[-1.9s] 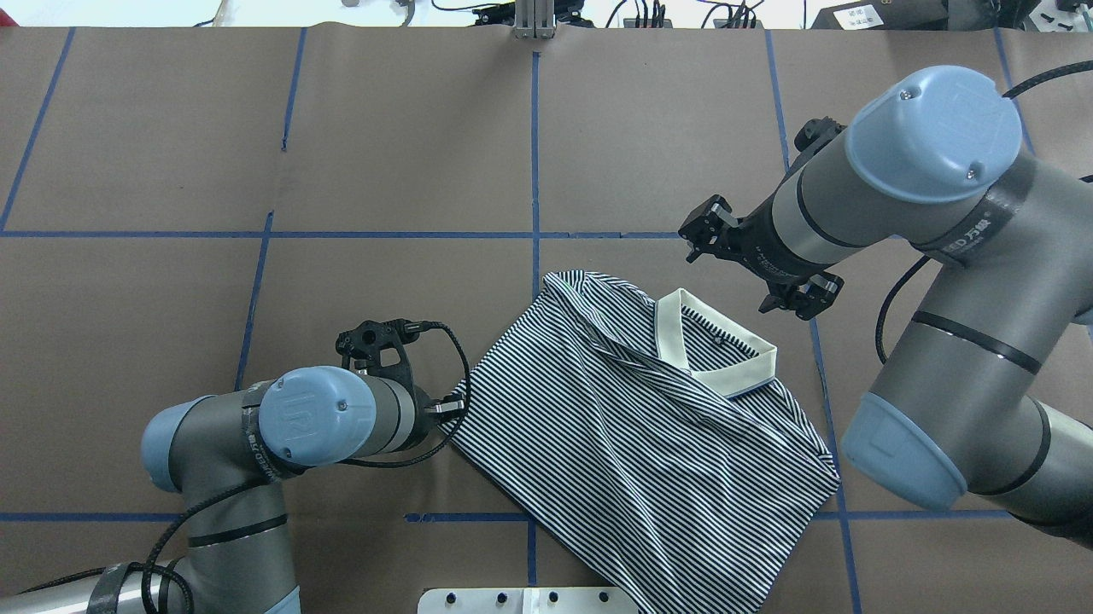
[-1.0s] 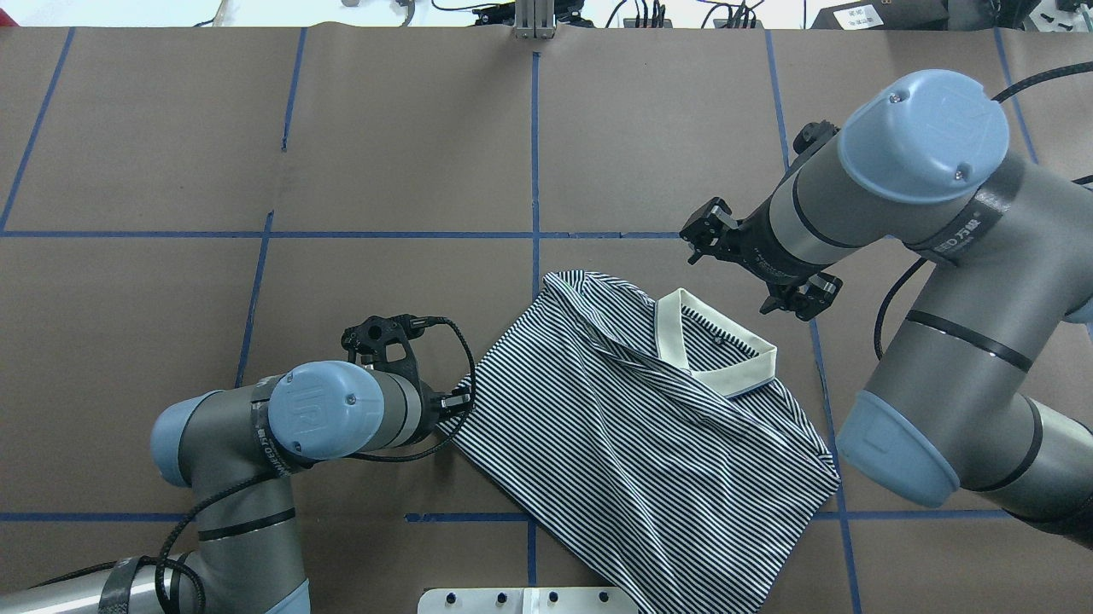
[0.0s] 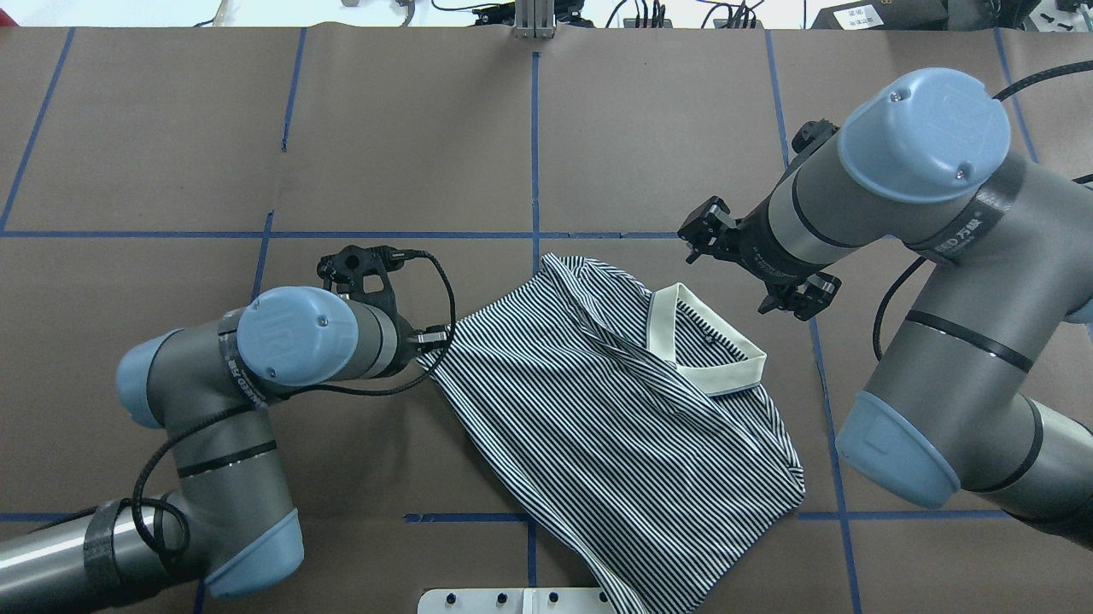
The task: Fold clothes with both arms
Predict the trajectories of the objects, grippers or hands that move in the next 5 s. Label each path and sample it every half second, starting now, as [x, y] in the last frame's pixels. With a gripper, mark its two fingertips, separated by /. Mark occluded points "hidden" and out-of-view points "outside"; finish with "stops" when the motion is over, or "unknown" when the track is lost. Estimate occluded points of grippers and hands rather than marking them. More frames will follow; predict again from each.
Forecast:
striped shirt with white collar: [618, 421] [570, 366] [533, 322] stops
robot's left gripper: [420, 345]/[422, 345] [423, 216]/[425, 215] [422, 137]/[440, 134] [372, 150]/[399, 144] [332, 168]/[359, 162] stops
robot's right gripper: [694, 259]/[759, 304] [693, 257]/[759, 301] [680, 243]/[744, 286] [610, 195]/[667, 226] [562, 183]/[620, 194] [547, 223]/[605, 224] [561, 237]/[618, 235] [631, 229]/[688, 224] [633, 221]/[694, 226] [582, 309]/[634, 342] [591, 404]/[640, 441]

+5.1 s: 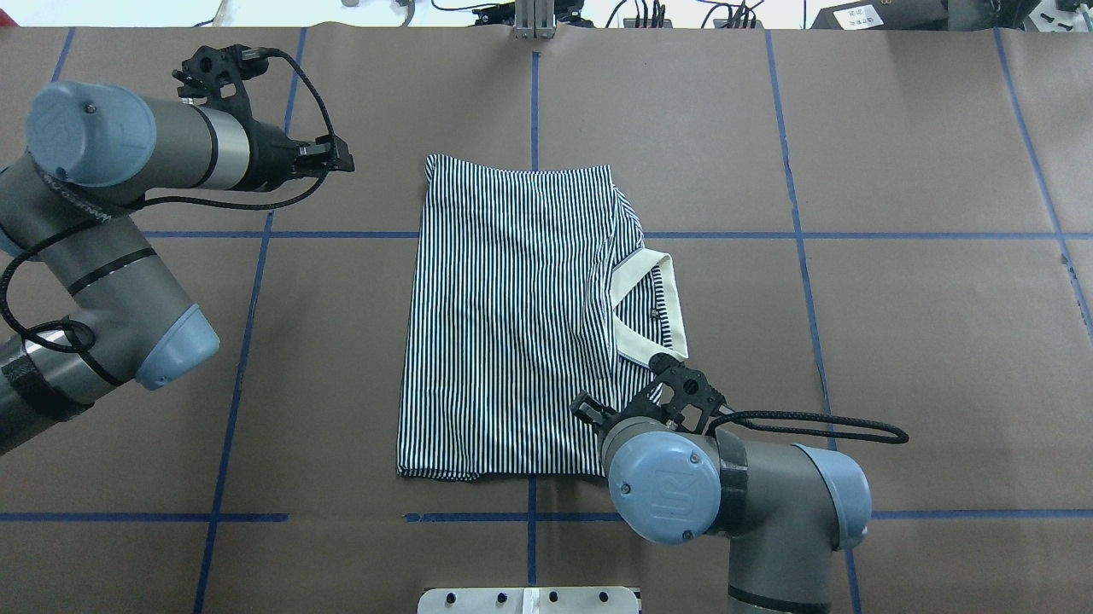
robot's left gripper: [326, 171]/[354, 165] [328, 170]/[355, 163] [328, 170]/[356, 163] [327, 170]/[355, 163] [328, 171]/[355, 163] [356, 283]/[380, 268] [390, 425]/[416, 408] [393, 462]/[419, 446] [398, 475]/[423, 460] stops
robot's right gripper: [594, 410]/[643, 447] [603, 444]/[645, 476] [612, 452]/[638, 471] [621, 459]/[625, 462] stops

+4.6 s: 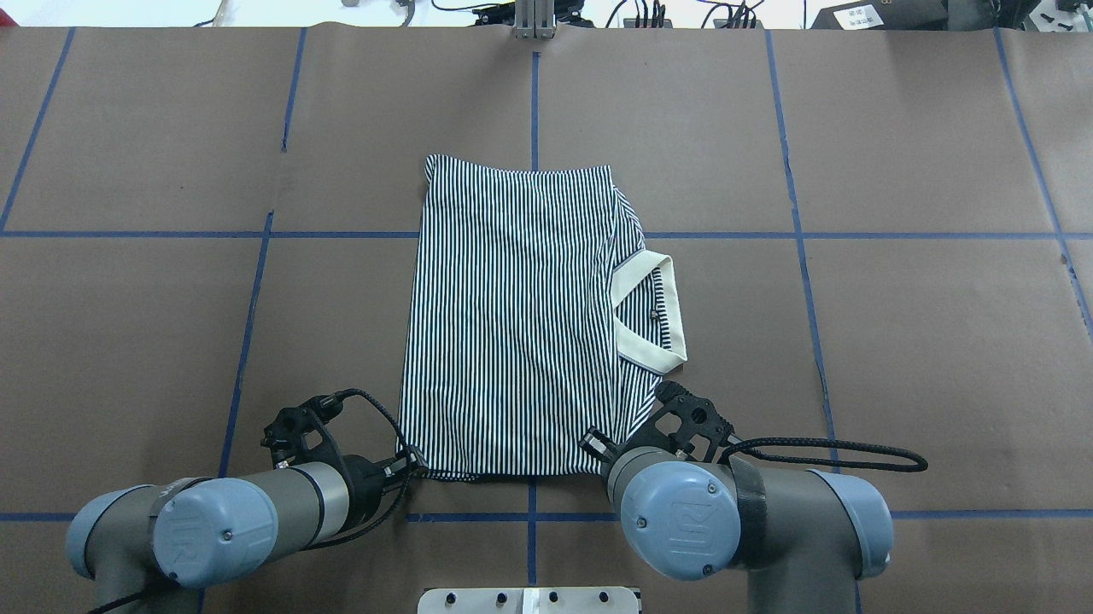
striped shirt with white collar: [533, 322] [533, 329] [534, 335] [535, 334] [536, 319] [538, 304] [539, 298] stops
robot's left gripper: [403, 478]/[427, 464] [404, 474]/[422, 463] [415, 466]/[415, 466] [409, 479]/[410, 478] [431, 378]/[432, 378] [421, 257]/[421, 257] [420, 206]/[425, 204] [393, 161]/[413, 155] [445, 227]/[445, 227] [490, 293]/[490, 293] [503, 273]/[503, 273]
robot's right gripper: [619, 459]/[620, 459] [619, 459]/[619, 459] [619, 458]/[619, 458] [644, 473]/[645, 473] [639, 364]/[639, 364] [611, 247]/[611, 247] [601, 188]/[609, 194] [601, 130]/[649, 162] [622, 126]/[673, 158] [638, 133]/[691, 164] [647, 140]/[700, 171]

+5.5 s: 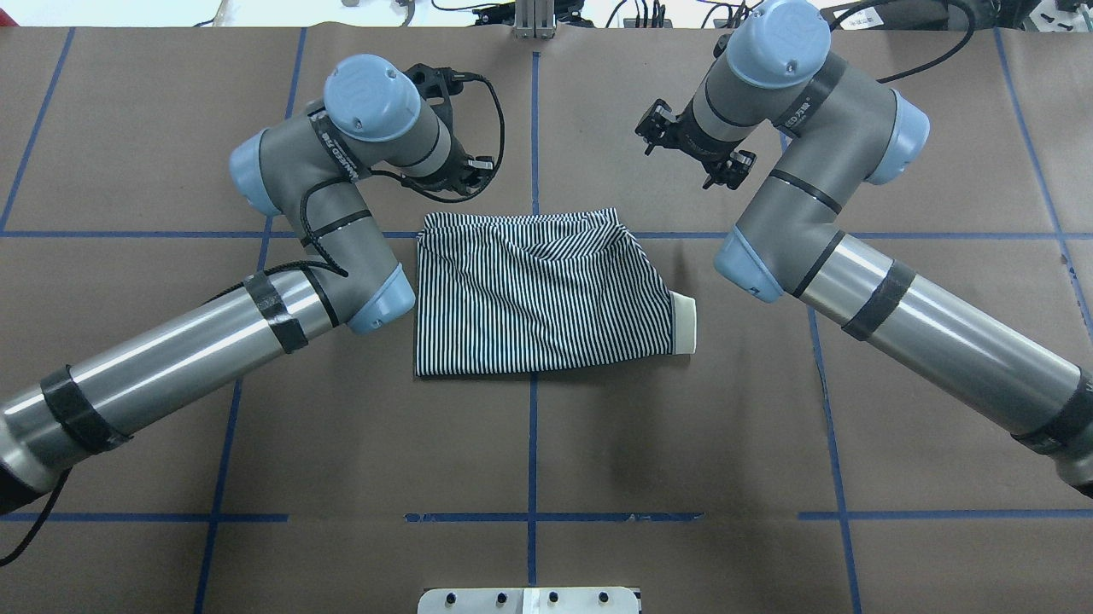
robot's left gripper: [468, 191]/[468, 191] [401, 136]/[401, 136] [215, 96]/[215, 96] outside outside outside outside outside outside outside outside
robot's right gripper: [652, 151]/[704, 182] [685, 142]/[738, 172] [848, 117]/[910, 135] [1049, 115]/outside outside outside outside outside outside outside outside

